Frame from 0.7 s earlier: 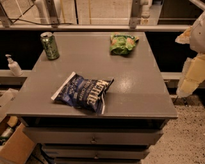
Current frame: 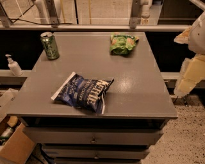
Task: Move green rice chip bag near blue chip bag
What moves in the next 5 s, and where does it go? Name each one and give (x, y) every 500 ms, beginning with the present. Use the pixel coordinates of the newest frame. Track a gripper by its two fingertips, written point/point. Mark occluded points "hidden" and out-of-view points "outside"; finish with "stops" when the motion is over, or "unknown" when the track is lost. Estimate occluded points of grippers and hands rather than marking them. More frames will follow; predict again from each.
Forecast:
robot gripper: (178, 94)/(175, 40) (163, 86)/(167, 40) (154, 77)/(165, 39) (153, 66)/(167, 35) (148, 59)/(164, 33) (140, 56)/(157, 32) (132, 56)/(149, 33) (128, 56)/(145, 33) (124, 54)/(139, 34) (121, 52)/(133, 37) (123, 48)/(128, 38)

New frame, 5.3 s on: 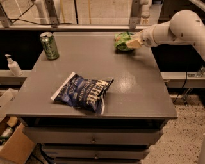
green rice chip bag: (125, 41) (125, 39) (124, 39) (123, 47) (123, 55) (120, 68) (118, 80) (113, 84) (111, 86) (109, 85) (109, 83)
blue chip bag: (83, 93) (83, 93) (83, 93) (83, 93) (83, 93) (82, 94) (80, 95) (78, 94) (78, 93) (78, 92) (76, 92)
robot gripper: (127, 45)/(131, 37) (128, 42)/(132, 34) (129, 42)/(132, 33) (131, 50)/(134, 40) (134, 58)/(135, 47) (132, 71)/(133, 60) (131, 85)/(131, 73) (125, 92)/(126, 79) (123, 95)/(123, 83) (121, 97)/(120, 82) (127, 106)/(118, 74)

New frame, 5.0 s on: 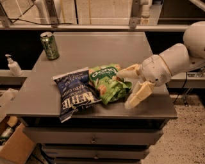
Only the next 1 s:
robot gripper: (127, 106)/(118, 74) (138, 107)/(125, 66) (146, 101)/(137, 61)

